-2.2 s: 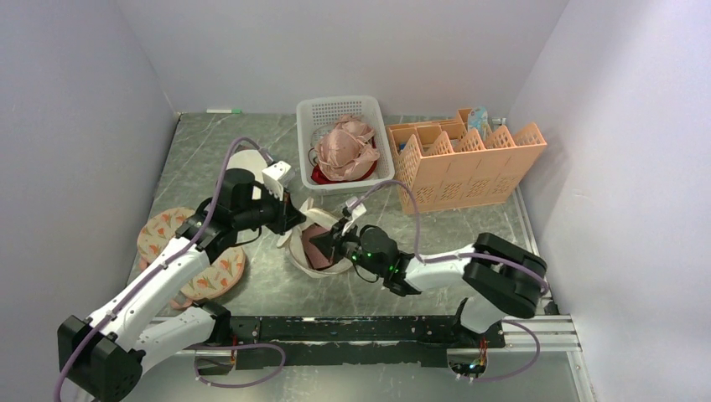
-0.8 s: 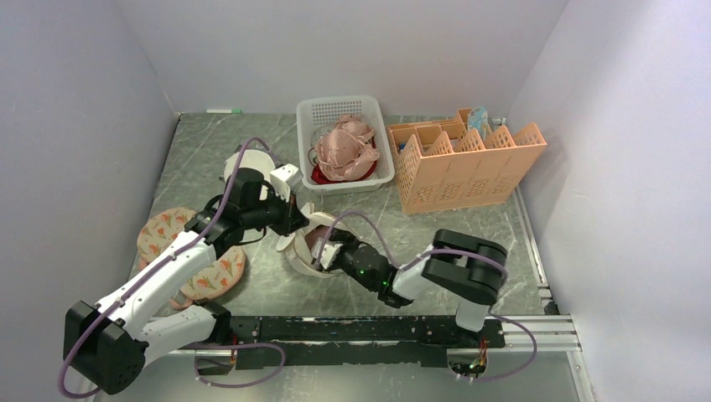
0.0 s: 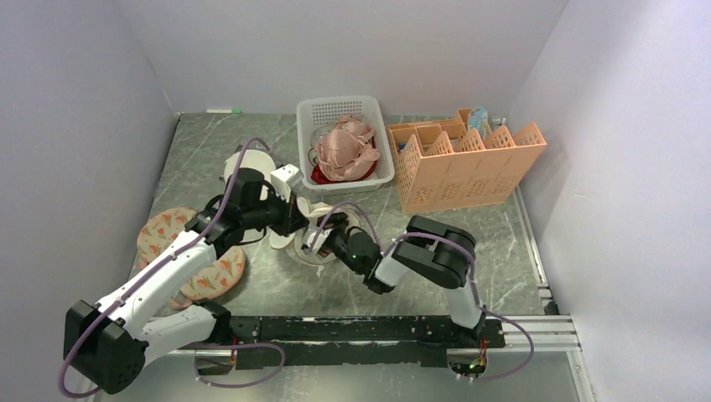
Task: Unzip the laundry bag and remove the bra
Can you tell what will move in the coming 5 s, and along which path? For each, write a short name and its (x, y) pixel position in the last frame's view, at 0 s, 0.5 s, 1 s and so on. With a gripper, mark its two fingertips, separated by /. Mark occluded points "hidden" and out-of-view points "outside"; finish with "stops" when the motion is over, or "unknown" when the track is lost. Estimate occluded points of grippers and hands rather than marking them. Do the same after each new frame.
white mesh laundry bag: (314, 232) (315, 232) (312, 239) (319, 240) (325, 238) stops
pink bra with black straps: (324, 237) hidden (318, 242) (323, 242) (326, 228) (324, 215) (323, 219) (325, 220) (325, 215) (327, 208) (336, 190)
robot's left gripper: (309, 222)/(309, 222) (305, 217)/(305, 217) (301, 216)/(301, 216) (301, 218)/(301, 218) (305, 220)/(305, 220) (306, 218)/(306, 218) (291, 206)/(307, 217) (294, 206)/(313, 221) (307, 200)/(323, 212) (319, 198)/(329, 206) (329, 169)/(329, 169)
robot's right gripper: (310, 218)/(318, 204) (315, 213)/(315, 213) (315, 230)/(315, 229) (317, 227)/(318, 226) (322, 202)/(322, 201) (324, 171)/(325, 170) (324, 184)/(324, 183) (326, 189)/(327, 188) (321, 186)/(321, 186) (328, 175)/(328, 175) (334, 179)/(342, 170)

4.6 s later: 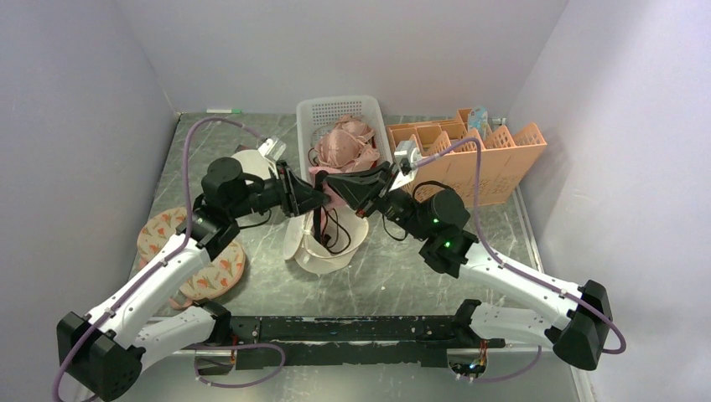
pink bra with black straps: (328, 205) (335, 184) (333, 151) (340, 115) (346, 119) (341, 115) (337, 141) (337, 149) (339, 154) stops
robot's left gripper: (327, 195)/(330, 198) (324, 150)/(324, 150) (324, 102)/(324, 102) (342, 56)/(342, 56) (342, 77)/(342, 77) (335, 68)/(335, 68) (328, 120)/(328, 120) (328, 143)/(328, 143) (328, 147)/(328, 147) (319, 166)/(339, 173) (286, 200)/(312, 204)
robot's right gripper: (327, 175)/(328, 175) (335, 187)/(357, 165) (369, 189)/(400, 167) (387, 195)/(419, 174) (403, 198)/(437, 179) (403, 198)/(436, 180) (398, 198)/(432, 180) (397, 199)/(430, 181) (397, 200)/(429, 182) (392, 200)/(425, 183) (375, 204)/(407, 186)

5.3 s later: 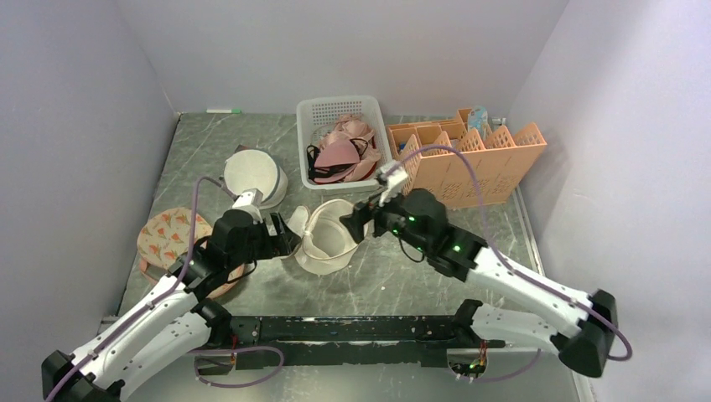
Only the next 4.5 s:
white mesh laundry bag: (324, 237) (324, 237) (333, 236) (337, 235) (335, 237) (312, 211) (316, 210) (320, 212) (323, 215) (325, 219)
robot's left gripper: (275, 240)/(300, 237) (278, 241)/(303, 233) (281, 252)/(300, 239) (288, 255)/(295, 249) (295, 251)/(297, 250) (266, 201)/(266, 201) (273, 197)/(273, 197) (289, 193)/(289, 193) (325, 225)/(325, 225) (334, 223)/(345, 241)
robot's right gripper: (341, 217)/(368, 198) (354, 228)/(379, 219) (387, 225)/(389, 224) (389, 231)/(390, 231) (385, 228)/(386, 228) (366, 223)/(367, 223) (348, 216)/(354, 213) (369, 185)/(394, 173) (409, 179)/(440, 168) (421, 183)/(453, 172)

